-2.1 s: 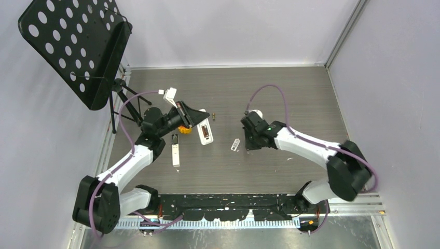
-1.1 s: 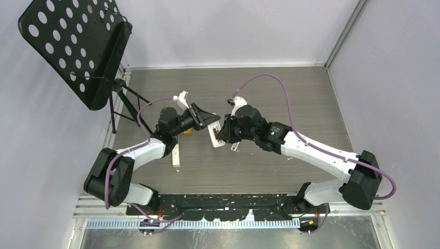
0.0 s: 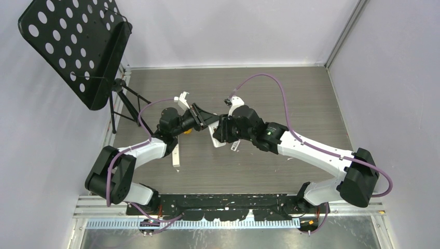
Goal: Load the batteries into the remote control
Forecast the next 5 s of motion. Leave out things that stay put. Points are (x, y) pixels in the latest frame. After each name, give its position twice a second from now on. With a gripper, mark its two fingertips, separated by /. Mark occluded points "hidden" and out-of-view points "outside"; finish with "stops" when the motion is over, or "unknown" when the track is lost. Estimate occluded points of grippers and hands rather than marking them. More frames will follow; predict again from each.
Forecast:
white remote control: (216, 131) (216, 126) (215, 106) (214, 103) (213, 101) (213, 100) (213, 100) (214, 101) (216, 107) (218, 113) (218, 121)
robot's left gripper: (219, 118)/(220, 117) (219, 117)/(220, 115) (212, 93)/(211, 90) (211, 89)/(209, 86) (212, 89)/(210, 86) (213, 89)/(211, 86) (213, 89)/(211, 86) (213, 87)/(212, 85) (217, 94)/(217, 92) (220, 99)/(220, 97) (224, 107)/(224, 106)
robot's right gripper: (215, 134)/(220, 133) (215, 127)/(224, 126) (233, 103)/(245, 107) (219, 106)/(228, 111) (218, 99)/(222, 104) (216, 102)/(219, 106) (216, 103)/(219, 106) (218, 103)/(221, 106) (220, 111)/(228, 116) (218, 116)/(225, 119) (212, 130)/(216, 128)

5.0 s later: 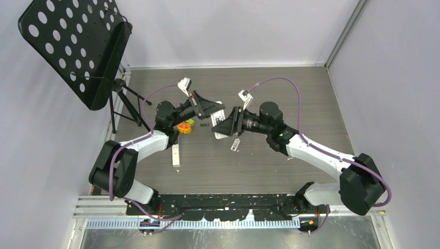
white remote control: (219, 120) (217, 123) (221, 136) (224, 142) (223, 134) (221, 126) (221, 123) (220, 122) (218, 123) (205, 133) (202, 135)
robot's left gripper: (224, 106)/(224, 105) (223, 111)/(222, 110) (216, 119)/(218, 120) (220, 136)/(221, 136) (219, 131)/(221, 131) (215, 123)/(217, 123) (215, 121)/(217, 121) (214, 120)/(215, 119) (212, 121)/(214, 120) (202, 132)/(205, 131) (199, 135)/(202, 134)
robot's right gripper: (212, 129)/(217, 128) (210, 132)/(211, 132) (218, 147)/(219, 145) (221, 153)/(222, 151) (221, 151)/(224, 145) (227, 124)/(233, 124) (224, 121)/(228, 122) (223, 121)/(226, 121) (222, 122)/(228, 122) (231, 124)/(244, 128) (228, 140)/(241, 143)

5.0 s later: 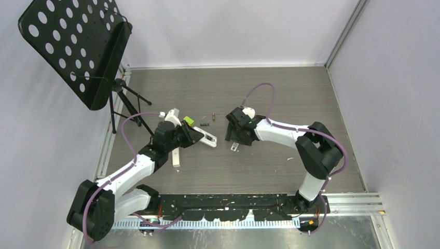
white remote control: (202, 136) (201, 135) (205, 137) (219, 140) (228, 144) stops
small white battery cover: (235, 144) (235, 144) (240, 144) (251, 141) (255, 139) (249, 137) (240, 133) (237, 133) (236, 134) (234, 139) (232, 146)
robot's left gripper: (199, 135)/(202, 134) (198, 135)/(201, 134) (200, 135)/(203, 134) (217, 136)/(220, 135) (216, 149)/(226, 143) (206, 151)/(220, 144) (221, 143)/(233, 140) (231, 138)/(238, 137) (234, 138)/(234, 138) (233, 143)/(233, 143) (228, 153)/(229, 154)
robot's right gripper: (229, 140)/(242, 142) (230, 142)/(242, 145) (236, 140)/(240, 141) (254, 138)/(258, 140) (256, 134)/(260, 137) (251, 133)/(255, 135) (240, 129)/(243, 133) (234, 129)/(237, 133) (231, 128)/(239, 138) (232, 136)/(242, 137) (234, 148)/(237, 147)

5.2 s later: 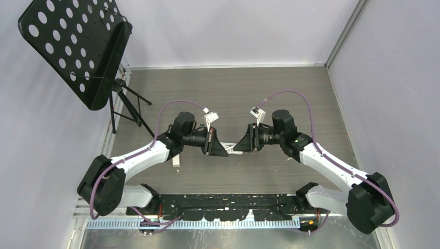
robot's left gripper: (228, 154)/(228, 154) (228, 155)/(228, 155) (222, 145)/(228, 146) (210, 140)/(218, 137) (208, 147)/(215, 144) (211, 147)/(214, 145) stops

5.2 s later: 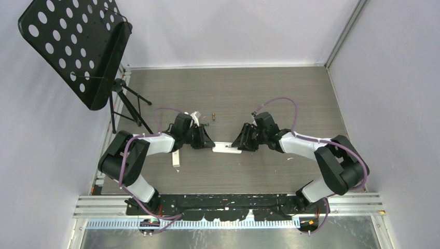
robot's left gripper: (213, 145)/(215, 145) (212, 145)/(214, 145) (212, 145)/(214, 145) (212, 145)/(214, 145) (212, 145)/(214, 145) (212, 145)/(214, 144) (212, 145)/(214, 144) (212, 145)/(215, 144) (210, 145)/(214, 144) (194, 139)/(210, 135) (172, 145)/(191, 139)
robot's right gripper: (233, 145)/(238, 147) (236, 145)/(240, 146) (237, 146)/(238, 147) (235, 144)/(239, 146) (235, 142)/(237, 143) (234, 143)/(235, 143) (233, 144)/(235, 145) (232, 146)/(233, 146) (230, 144)/(232, 145) (227, 140)/(241, 136) (224, 153)/(236, 141)

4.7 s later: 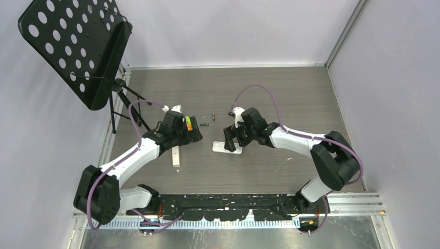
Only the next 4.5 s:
white remote control: (227, 147) (228, 147) (239, 136) (267, 126) (281, 123) stops
small white battery cover: (231, 147) hidden hidden hidden (280, 126) (280, 126) hidden hidden hidden hidden
slim white remote control: (175, 151) (175, 151) (175, 151) (175, 151) (175, 151) (180, 148) (208, 128) (219, 111) (222, 105) (222, 114)
robot's left gripper: (184, 141)/(202, 136) (167, 146)/(186, 140) (163, 149)/(182, 143) (162, 154)/(182, 147) (169, 155)/(183, 150) (177, 151)/(183, 149) (209, 131)/(213, 130) (222, 114)/(224, 112) (224, 109)/(225, 108) (220, 117)/(226, 117)
robot's right gripper: (225, 148)/(239, 139) (225, 150)/(233, 142) (235, 138)/(243, 133) (267, 123)/(277, 124) (276, 121)/(290, 127) (272, 112)/(287, 120) (217, 124)/(227, 125) (215, 116)/(218, 118) (212, 122)/(212, 122) (216, 135)/(217, 134)

